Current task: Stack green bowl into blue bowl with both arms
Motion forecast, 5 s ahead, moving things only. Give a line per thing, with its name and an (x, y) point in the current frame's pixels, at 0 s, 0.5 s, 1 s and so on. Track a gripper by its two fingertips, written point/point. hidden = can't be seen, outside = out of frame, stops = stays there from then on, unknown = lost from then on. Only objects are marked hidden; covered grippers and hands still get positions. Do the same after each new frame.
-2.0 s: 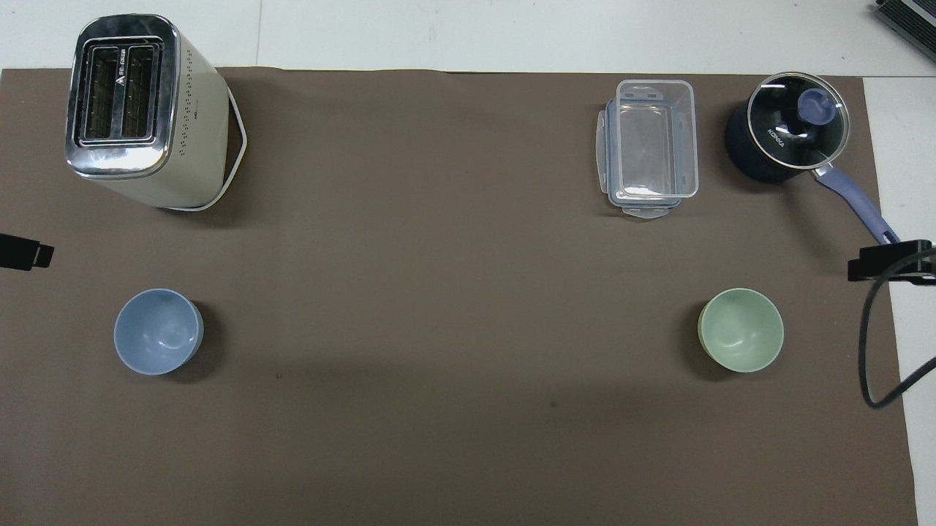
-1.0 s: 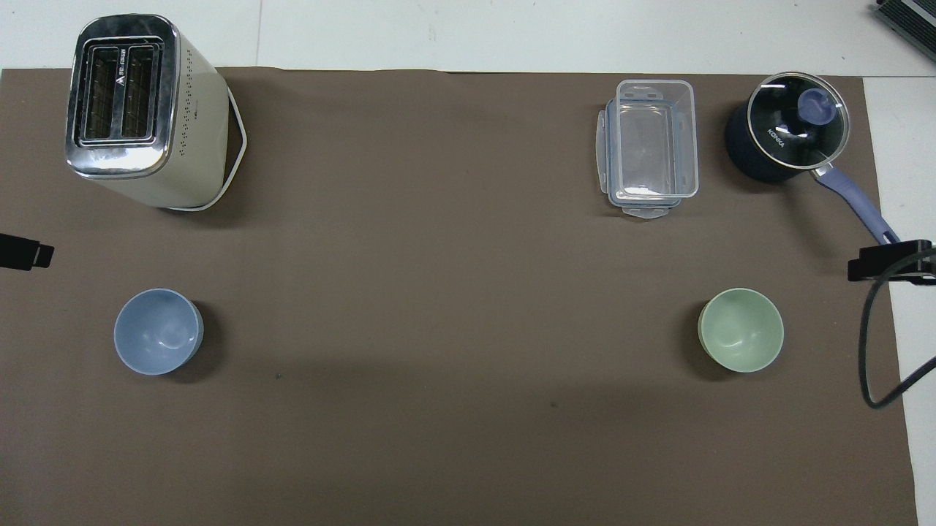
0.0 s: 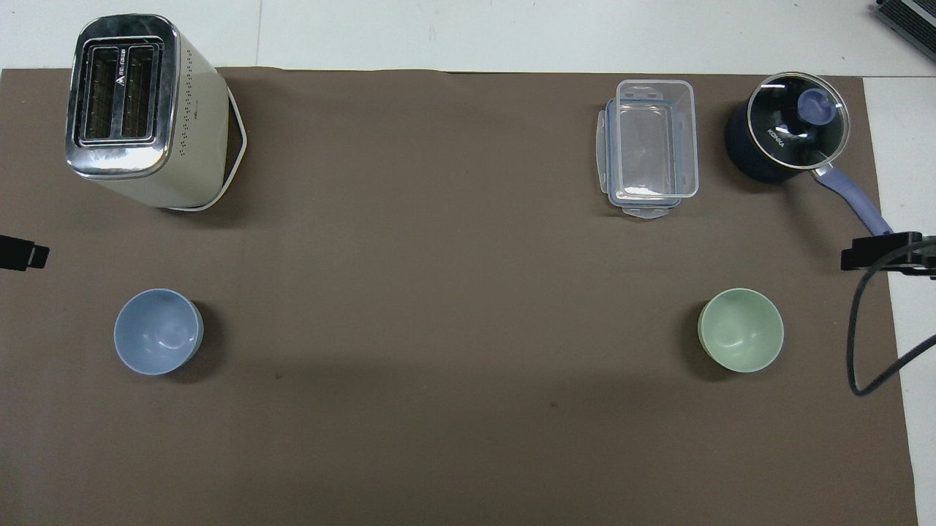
blue bowl: (158, 332) (158, 332) (158, 332) (158, 332) (158, 332) (158, 332) (158, 332) (170, 326) (235, 316) (337, 330) (413, 341)
green bowl: (740, 330) (740, 330) (740, 330) (740, 330) (740, 330) (740, 330) (740, 330) (740, 330) (746, 324) (766, 313) (768, 310)
robot's left gripper: (34, 256)/outside (71, 265)/outside (90, 292)/(31, 286) (103, 319)/(51, 312) (121, 326)/(77, 323) (136, 323)/(98, 322) (129, 326)/(122, 326) (137, 319)/(135, 319) (203, 308)/(201, 308) (315, 319)/(313, 319) (383, 341)/(381, 341)
robot's right gripper: (932, 267)/(848, 259) (889, 269)/(812, 263) (880, 279)/(809, 276) (866, 285)/(800, 285) (836, 299)/(779, 304) (819, 315)/(767, 320) (803, 329)/(754, 335) (781, 327)/(769, 329) (783, 318)/(781, 318) (810, 304)/(807, 304) (814, 299)/(811, 300)

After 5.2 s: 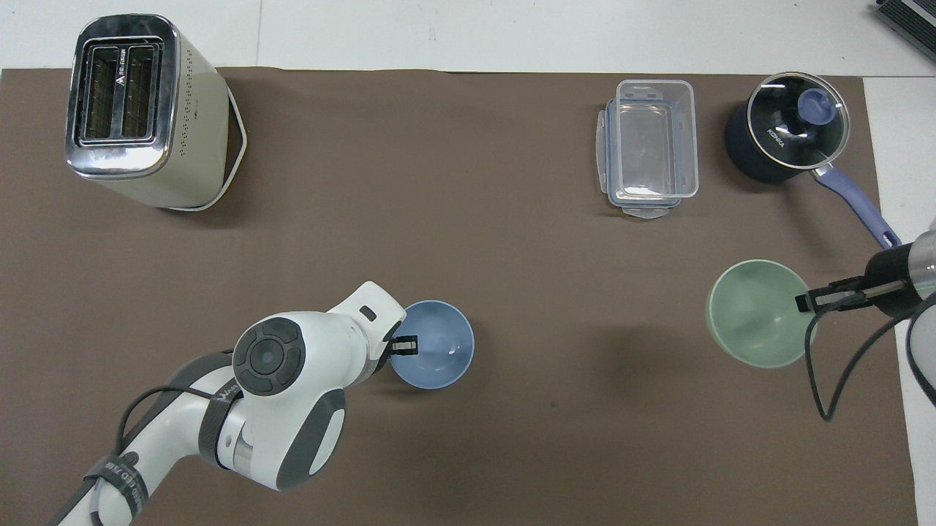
green bowl: (760, 313) (724, 311) (703, 310) (676, 311) (629, 312) (546, 322) (477, 333) (449, 344) (433, 347) stops
robot's left gripper: (395, 342)/(393, 342) (402, 338)/(399, 338) (414, 333)/(381, 335) (351, 289)/(293, 288) (226, 239)/(157, 228) (144, 212)/(64, 197) (112, 222)/(33, 203) (110, 236)/(33, 217) (94, 245)/(13, 223) (75, 235)/outside (63, 233)/outside
robot's right gripper: (804, 302)/(801, 303) (767, 303)/(764, 303) (747, 303)/(744, 303) (723, 304)/(720, 304) (693, 306)/(690, 306) (584, 322)/(581, 322) (525, 333)/(522, 333) (486, 346)/(483, 346) (477, 345)/(474, 345) stops

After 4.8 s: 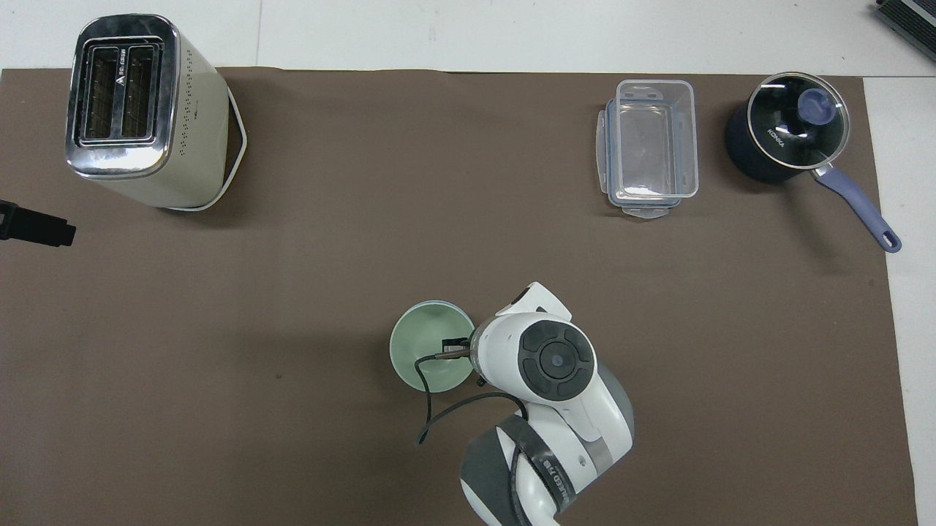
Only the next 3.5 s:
robot's right gripper: (476, 345)/(474, 345) (482, 344)/(467, 345) (518, 318)/(462, 318) (614, 270)/(550, 264) (714, 252)/(641, 240) (790, 248)/(711, 232) (893, 262)/(805, 252) (887, 269)/(801, 262)

